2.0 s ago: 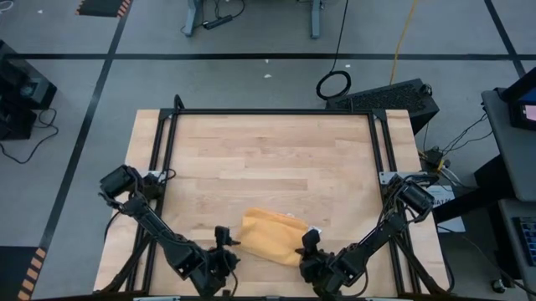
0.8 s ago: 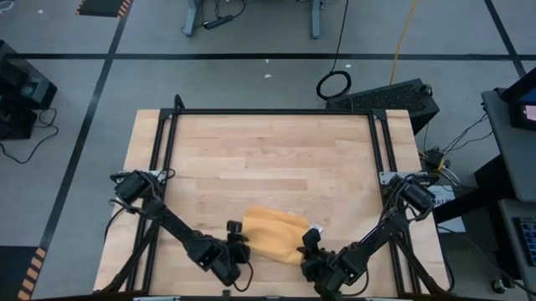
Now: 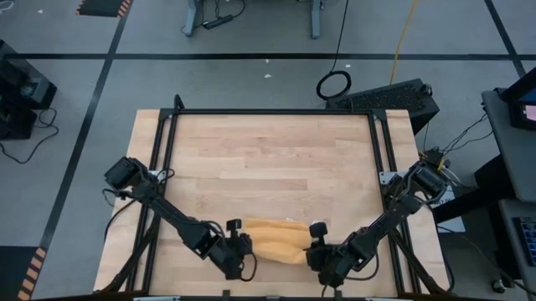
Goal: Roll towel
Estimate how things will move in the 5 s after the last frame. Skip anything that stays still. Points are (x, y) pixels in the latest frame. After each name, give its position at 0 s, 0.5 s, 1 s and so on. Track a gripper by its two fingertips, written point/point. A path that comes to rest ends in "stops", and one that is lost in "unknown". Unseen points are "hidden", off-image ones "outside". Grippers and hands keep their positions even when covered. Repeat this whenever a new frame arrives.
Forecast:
orange towel: (277, 241) (283, 247) (286, 245) (286, 243) (286, 242) (286, 242) (286, 242) (286, 239) (288, 236) (288, 241) (288, 248)
robot's left gripper: (251, 250)/(251, 251) (256, 254)/(256, 255) (259, 250)/(259, 251) (261, 249)/(261, 250) (261, 248)/(261, 249) (261, 247)/(261, 248) (261, 247)/(261, 248) (260, 243)/(260, 244) (263, 247)/(263, 248) (269, 259)/(269, 260) (261, 257)/(261, 258)
robot's right gripper: (304, 251)/(304, 250) (305, 256)/(305, 255) (320, 258)/(319, 247) (324, 281)/(324, 257) (310, 269)/(315, 245) (321, 280)/(324, 254) (314, 269)/(318, 245) (307, 258)/(312, 241) (310, 250)/(310, 248) (317, 247)/(317, 246) (314, 251)/(314, 250)

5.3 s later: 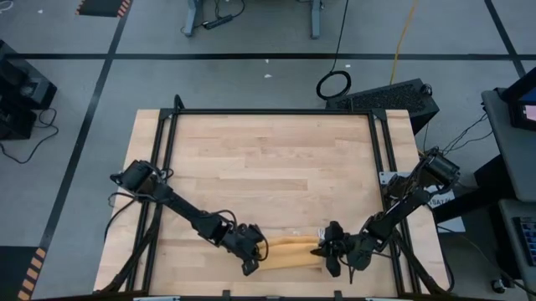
orange towel: (288, 253) (288, 254) (286, 255) (285, 257) (284, 260) (283, 263) (283, 260) (283, 257) stops
robot's right gripper: (312, 252)/(312, 251) (312, 252)/(313, 248) (312, 256)/(312, 255) (312, 253)/(312, 252) (312, 251)/(312, 250) (312, 258)/(312, 257) (315, 264)/(315, 263) (315, 264)/(315, 260) (319, 258)/(319, 248) (326, 264)/(325, 246) (313, 259)/(314, 241)

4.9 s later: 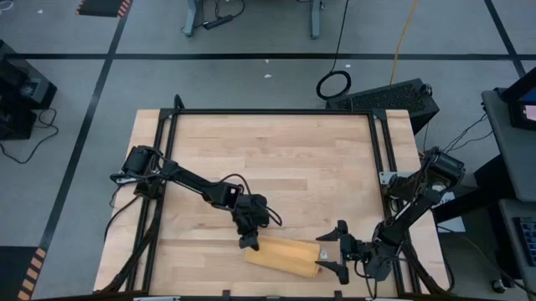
orange towel: (283, 255) (283, 255) (284, 253) (285, 251) (285, 250) (285, 250) (285, 249) (284, 249) (284, 248) (284, 246) (283, 242)
robot's left gripper: (257, 249)/(257, 250) (257, 249)/(257, 250) (261, 245)/(261, 250) (278, 236)/(273, 248) (274, 250)/(271, 258) (265, 238)/(265, 239) (266, 235)/(266, 236) (268, 233)/(268, 233) (278, 250)/(278, 250) stops
robot's right gripper: (315, 261)/(316, 239) (309, 252)/(309, 250) (309, 251)/(309, 250) (310, 247)/(310, 247) (310, 245)/(310, 245) (309, 245)/(310, 244) (313, 243)/(315, 232) (297, 249)/(297, 245) (288, 244)/(288, 244) stops

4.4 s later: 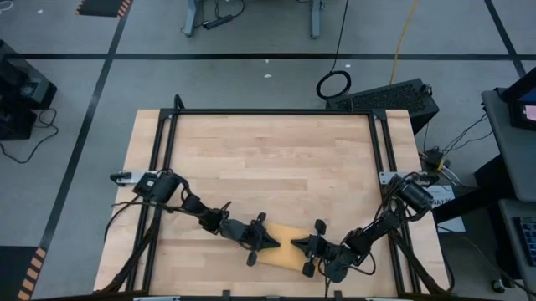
orange towel: (285, 247) (283, 243) (282, 239) (278, 236) (275, 233) stops
robot's left gripper: (280, 247)/(280, 247) (281, 249)/(281, 249) (275, 238)/(275, 238) (267, 225)/(267, 226) (265, 231)/(265, 231) (248, 233)/(248, 233) (243, 227)/(243, 227) (233, 229)/(233, 229) (241, 217)/(241, 218) (241, 217)/(241, 217) (248, 222)/(248, 223)
robot's right gripper: (291, 241)/(291, 241) (291, 243)/(291, 243) (287, 234)/(287, 234) (287, 223)/(287, 223) (293, 231)/(293, 231) (306, 225)/(306, 225) (309, 233)/(309, 233) (314, 235)/(314, 235) (312, 230)/(312, 230) (312, 232)/(312, 232) (307, 225)/(307, 225)

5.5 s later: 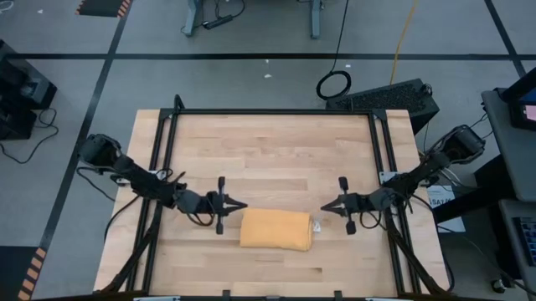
robot's left gripper: (249, 207)/(249, 208) (240, 202)/(240, 202) (233, 196)/(233, 196) (231, 199)/(231, 199) (225, 196)/(225, 196) (218, 192)/(218, 193) (213, 190)/(213, 191) (211, 185)/(211, 185) stops
robot's right gripper: (320, 209)/(320, 209) (321, 208)/(321, 208) (321, 207)/(321, 207) (323, 205)/(323, 205) (330, 208)/(330, 208) (330, 197)/(330, 197) (334, 194)/(334, 194) (339, 192)/(339, 192) (339, 191)/(339, 191) (337, 185)/(337, 185) (336, 182)/(336, 182)

